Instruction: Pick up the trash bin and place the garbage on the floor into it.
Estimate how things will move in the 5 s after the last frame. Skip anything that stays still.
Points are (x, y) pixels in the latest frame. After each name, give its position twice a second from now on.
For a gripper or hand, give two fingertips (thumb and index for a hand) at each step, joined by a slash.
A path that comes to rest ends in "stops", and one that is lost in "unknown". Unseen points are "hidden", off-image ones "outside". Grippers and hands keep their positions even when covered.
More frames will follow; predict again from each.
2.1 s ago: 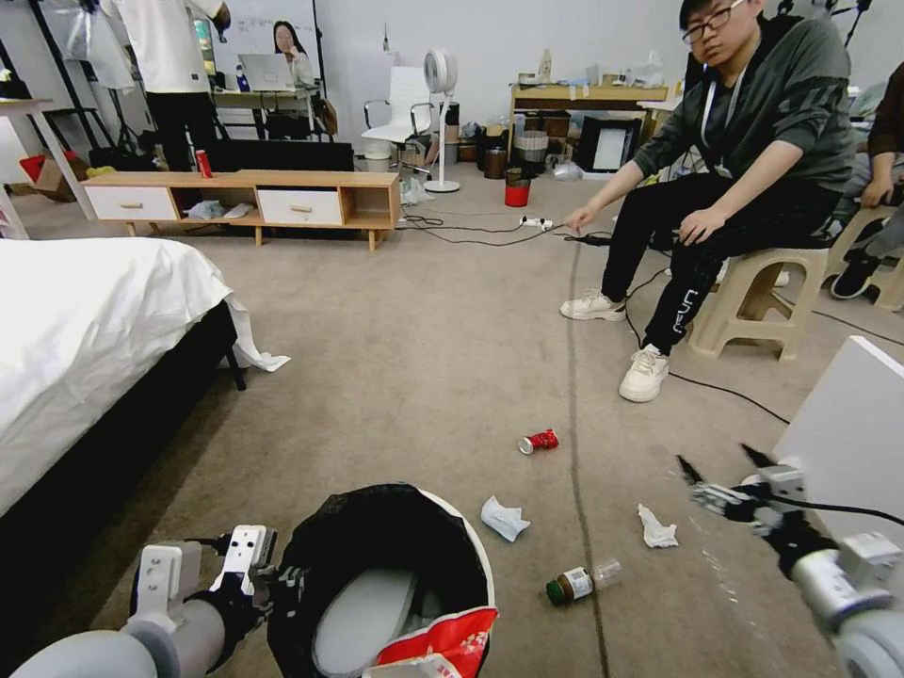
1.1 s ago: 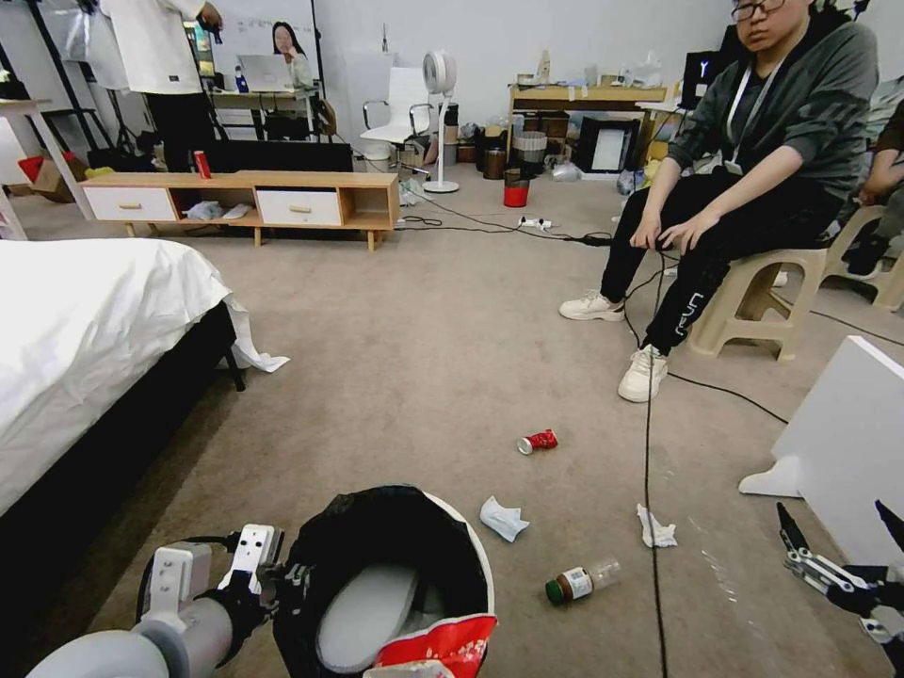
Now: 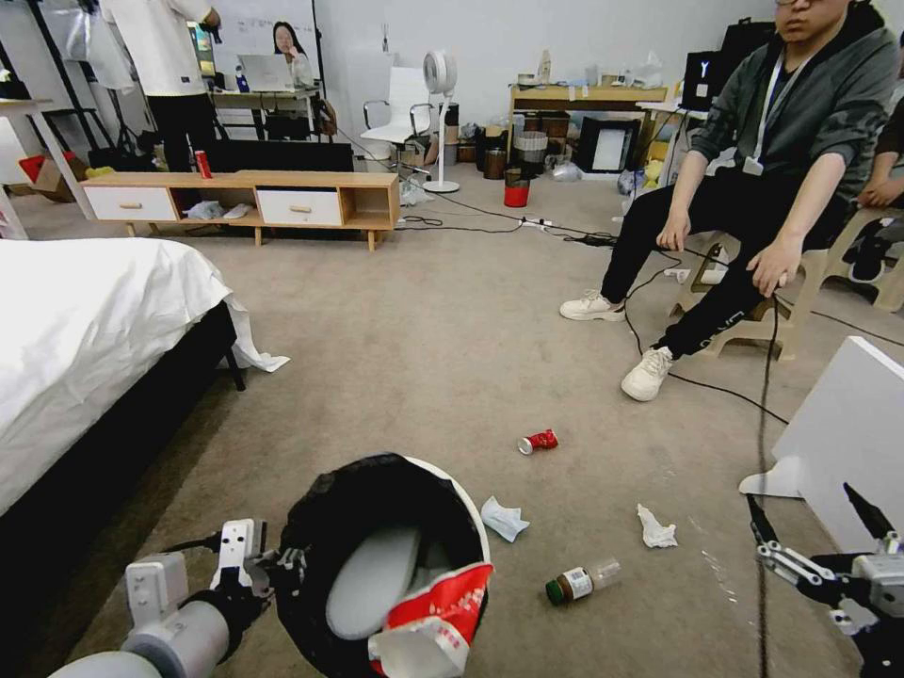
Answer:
trash bin with black liner: (383, 566) (379, 571) (373, 580) stops
plastic bottle with green cap: (583, 582) (583, 582) (583, 582) (585, 590) (589, 602) (592, 615) (599, 639) (612, 666) hidden hidden hidden
crumpled white tissue: (655, 528) (655, 528) (655, 528) (658, 535) (663, 545) (668, 555) (677, 574) (692, 602) (706, 633) stops
hand on the left: (660, 242)/(679, 251) (658, 252)/(677, 264) (649, 268)/(665, 280) (646, 271)/(662, 282) (649, 263)/(667, 274) (653, 256)/(672, 266) (672, 226)/(665, 237) (688, 212)/(665, 229) (694, 218)/(671, 237) stops
hand on the right: (749, 267)/(759, 290) (750, 296)/(759, 316) (746, 318)/(754, 335) (747, 336)/(756, 353) (752, 357)/(762, 374) (757, 379)/(768, 395) (775, 397)/(784, 413) (796, 413)/(806, 430) (822, 432)/(833, 449) (829, 432)/(841, 449) (831, 428)/(845, 445)
robot's left gripper: (314, 541)/(315, 541) (309, 548)/(310, 548) (306, 563)/(307, 562) (302, 562)/(303, 562) (306, 562)/(307, 562) stops
robot's right gripper: (851, 494)/(753, 501) (841, 519)/(745, 523) (822, 556)/(732, 559) (808, 590)/(720, 594) (811, 590)/(723, 595) (812, 584)/(725, 591) (812, 582)/(724, 590) (812, 579)/(724, 588) (809, 576)/(722, 586) (806, 568)/(719, 580) (824, 581)/(737, 597)

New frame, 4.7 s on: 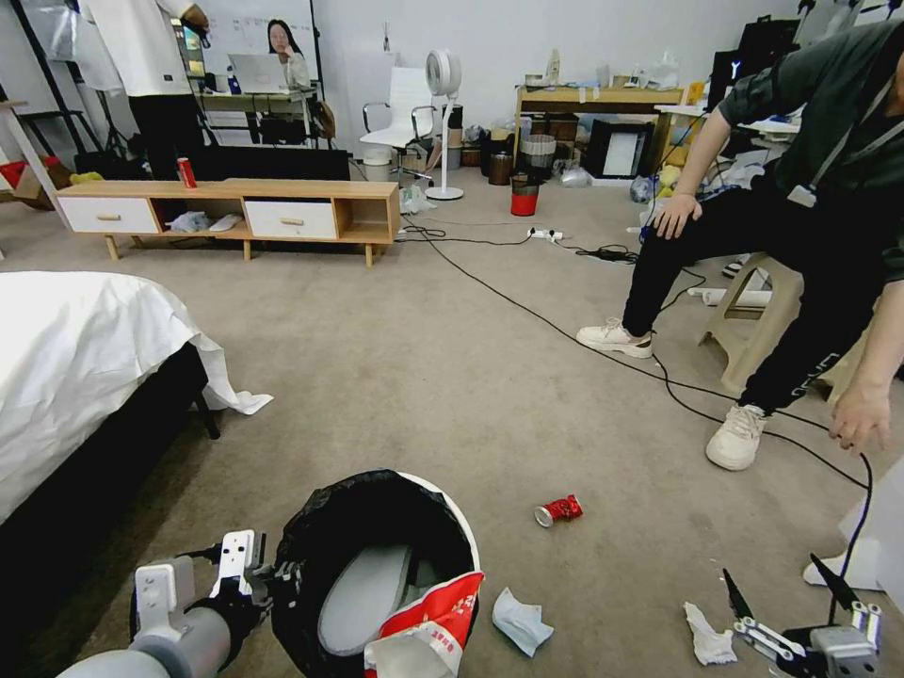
hand on the right: (832, 432)/(845, 449) (831, 425)/(845, 442) (835, 427)/(849, 444) (839, 424)/(853, 444) (842, 429)/(856, 451) (823, 438)/(836, 458) (804, 470)/(816, 494) (797, 487)/(809, 510) (799, 491)/(811, 514) stops
robot's left gripper: (306, 556)/(307, 556) (306, 556)/(307, 556) (302, 560)/(303, 560) (301, 559)/(302, 559) (301, 558)/(302, 558) (297, 561)/(298, 561) (293, 564)/(294, 564) (292, 564)/(293, 564) stops
robot's right gripper: (816, 565)/(727, 577) (815, 596)/(731, 612) (796, 625)/(718, 644) (779, 667)/outside outside outside (725, 641)/outside (677, 640)/outside (663, 653)/outside (658, 647)/outside (620, 652)/outside

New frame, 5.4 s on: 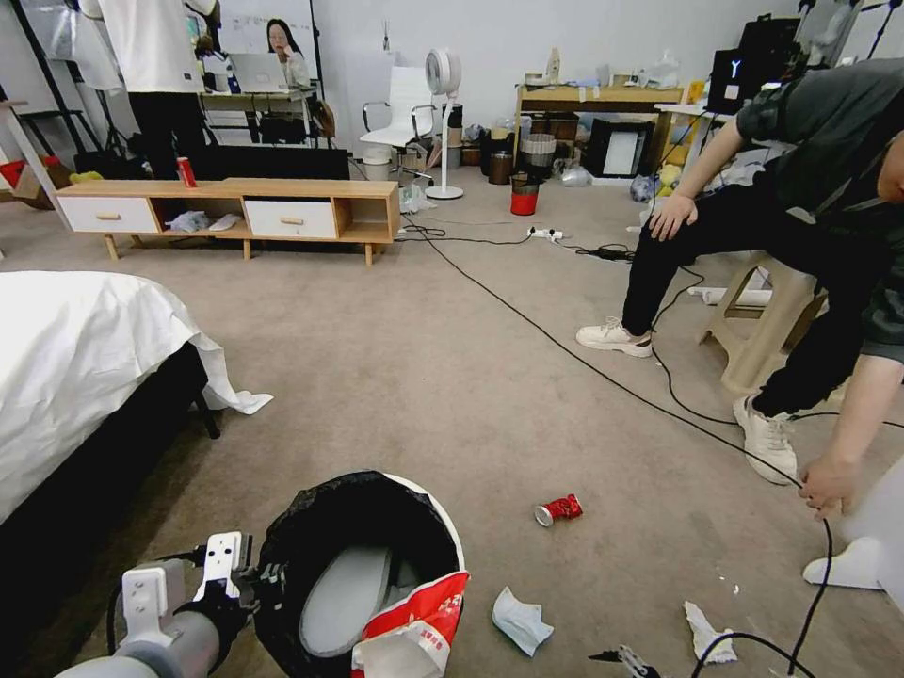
trash bin with black liner: (359, 578) (359, 577) (359, 577) (360, 576) (362, 576) (364, 576) (366, 584) (367, 594) (372, 603) stops
plastic bottle with green cap: hidden hidden hidden hidden hidden (715, 573) (707, 514) (697, 440) (637, 414) (552, 400) (485, 424)
hand on the left: (694, 220)/(670, 239) (694, 221)/(670, 239) (694, 221)/(670, 240) (693, 222)/(669, 240) (692, 221)/(669, 240) (691, 220)/(668, 240) (692, 220)/(669, 240) (693, 220)/(671, 239) (695, 220)/(672, 239) (694, 234)/(676, 244) (716, 235)/(700, 245)
hand on the right: (802, 493)/(818, 516) (801, 492)/(817, 514) (800, 491)/(817, 513) (799, 489)/(816, 512) (799, 486)/(816, 510) (799, 484)/(816, 509) (801, 465)/(816, 490) (802, 442)/(815, 467) (815, 445)/(829, 470) (816, 441)/(831, 466) (803, 432)/(819, 457)
robot's left gripper: (288, 558)/(289, 558) (287, 556)/(287, 556) (287, 555)/(288, 555) (287, 554)/(288, 554) (288, 553)/(289, 553) (292, 552)/(293, 552) (293, 553)/(294, 553) (294, 566)/(295, 566) (300, 575)/(301, 575) stops
robot's right gripper: (598, 658)/outside (581, 676)/outside outside outside outside (686, 586)/(685, 617) (701, 471)/(684, 496) (693, 410)/(671, 433) (622, 370)/(609, 400) (539, 350)/(541, 383) (426, 353)/(434, 392)

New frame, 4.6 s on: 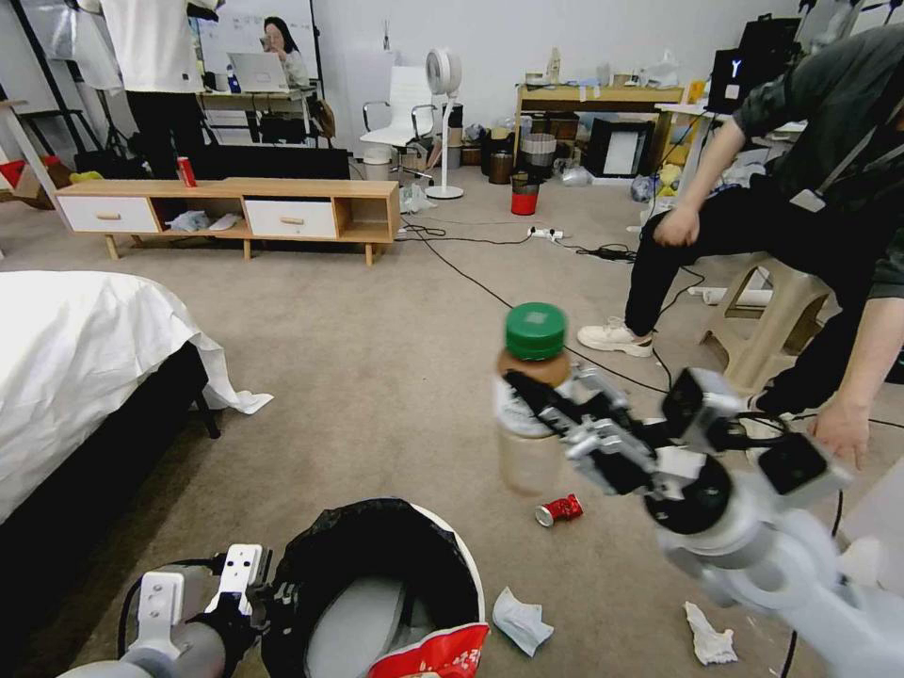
trash bin with black liner: (373, 605) (374, 603) (376, 601) (378, 600) (379, 605) (381, 610) (386, 629) (381, 616) (380, 612) (386, 610) (388, 608)
plastic bottle with green cap: (534, 397) (472, 431) (411, 466) (361, 504) (357, 558) (353, 613) (352, 638) (347, 620) (346, 613) (352, 612) (354, 608)
hand on the left: (694, 237)/(677, 246) (722, 235)/(705, 245) (750, 232)/(734, 245) (771, 233)/(756, 247) (763, 246)/(748, 261) (756, 258)/(740, 274) (764, 259)/(747, 276) stops
hand on the right: (815, 439)/(831, 465) (800, 431)/(816, 455) (785, 422)/(802, 445) (773, 417)/(791, 438) (775, 425)/(793, 446) (777, 434)/(794, 453) (781, 440)/(799, 461) (785, 446)/(804, 466) (794, 446)/(812, 468) (802, 451)/(822, 472) (804, 451)/(824, 472)
robot's left gripper: (303, 578)/(304, 578) (305, 576)/(306, 576) (304, 572)/(305, 572) (309, 572)/(310, 572) (309, 576)/(310, 576) (311, 591)/(312, 591) (313, 618)/(314, 618) (306, 602)/(307, 602) (306, 594)/(307, 594) (311, 591)/(312, 591) (313, 585)/(313, 585)
robot's right gripper: (508, 352)/(512, 386) (399, 361)/(407, 400) (337, 412)/(346, 453) (331, 463)/(339, 506) (341, 460)/(356, 550) (345, 458)/(361, 552) (450, 398)/(448, 459) (600, 409)/(563, 436) (684, 451)/(627, 471) (766, 487)/(690, 510) (776, 556)/(702, 572)

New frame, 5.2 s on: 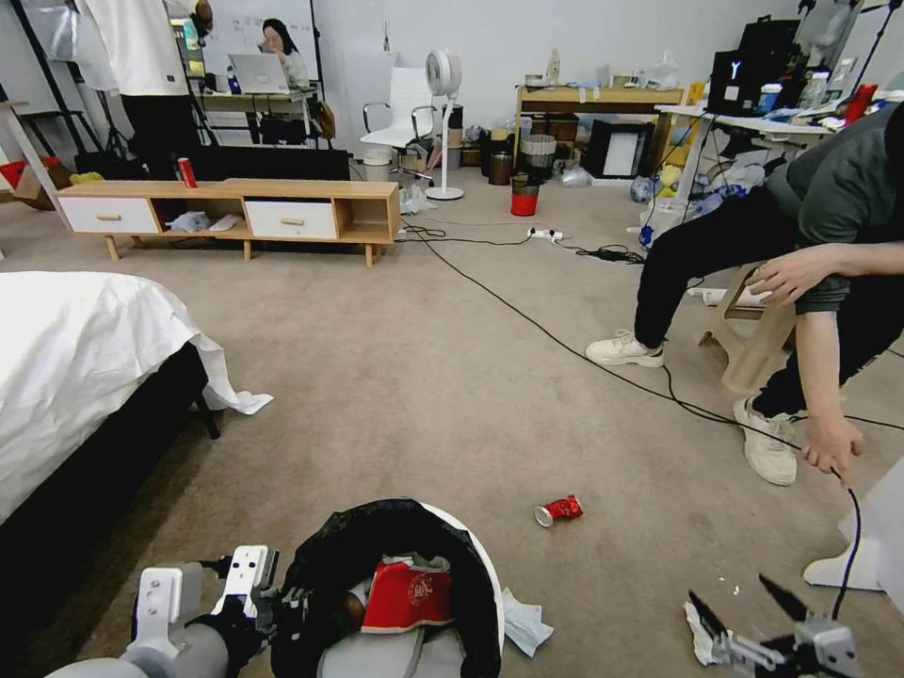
hand on the left: (764, 266)/(747, 283) (763, 266)/(746, 283) (776, 273)/(760, 292) (788, 279)/(773, 301) (794, 283)/(780, 305) (799, 286)/(787, 309) (801, 289)/(789, 313) (795, 287)/(783, 311) stops
hand on the right: (805, 451)/(825, 472) (809, 451)/(831, 472) (807, 464)/(827, 485) (804, 476)/(823, 497) (800, 481)/(820, 503) (792, 486)/(811, 508) (783, 491)/(799, 513) (780, 490)/(795, 512) stops
robot's right gripper: (765, 586)/(695, 600) (775, 671)/outside outside outside (800, 676)/(731, 674) (764, 663)/(701, 657) (756, 645)/(695, 637) (756, 642)/(696, 633) (732, 640)/(683, 632) (723, 643)/(703, 640) (736, 645)/(735, 645)

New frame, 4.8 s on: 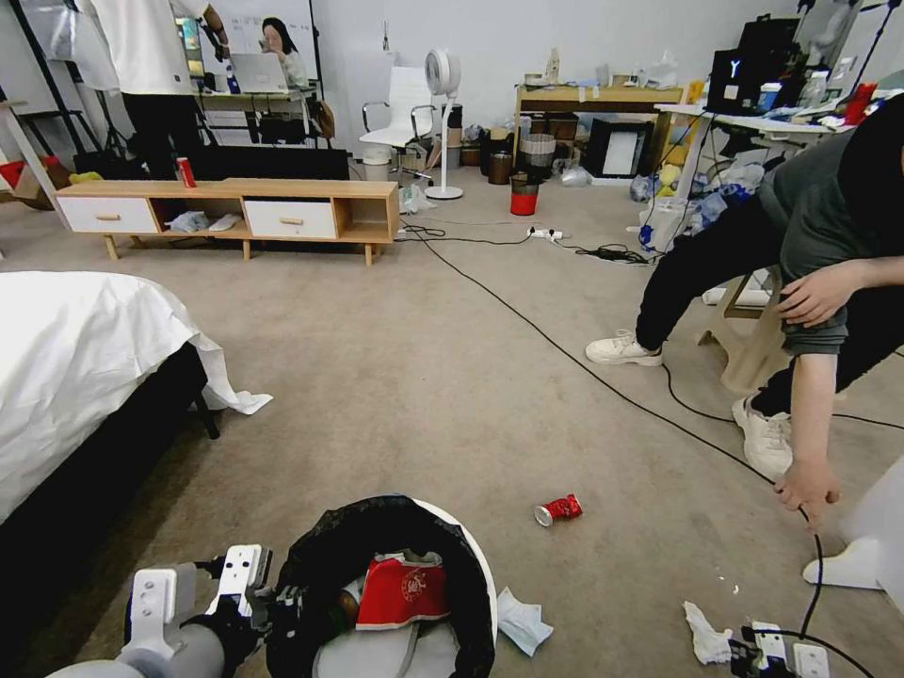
plastic bottle with green cap: (346, 603) (346, 609) (347, 610) (347, 610) (349, 607) (349, 602) (349, 599) (349, 599) (348, 601) (343, 609) (346, 622)
crumpled white tissue: (709, 637) (709, 637) (709, 637) (709, 637) (709, 637) (709, 637) (710, 636) (714, 618) (724, 578) (710, 497) (617, 405)
hand on the left: (790, 285)/(777, 308) (790, 285)/(777, 308) (790, 285)/(777, 308) (783, 283)/(768, 305) (790, 287)/(777, 309) (790, 287)/(777, 309) (789, 286)/(776, 309) (787, 285)/(774, 309) (785, 284)/(772, 307) (774, 280)/(760, 302) (764, 275)/(749, 297)
hand on the right: (775, 489)/(791, 511) (777, 489)/(792, 511) (777, 489)/(792, 511) (775, 486)/(791, 508) (775, 489)/(791, 511) (776, 489)/(792, 511) (776, 489)/(792, 511) (775, 488)/(791, 511) (774, 487)/(790, 509) (771, 480)/(785, 500) (760, 449)/(773, 468)
robot's right gripper: (732, 646)/(731, 646) (742, 641)/(742, 641) (748, 631)/(725, 628) (762, 647)/(707, 637) (751, 643)/(693, 633) (735, 625)/(680, 616) (723, 633)/(687, 627) (719, 636)/(714, 635) (729, 630)/(729, 630) (715, 501)/(715, 501) (619, 409)/(619, 409)

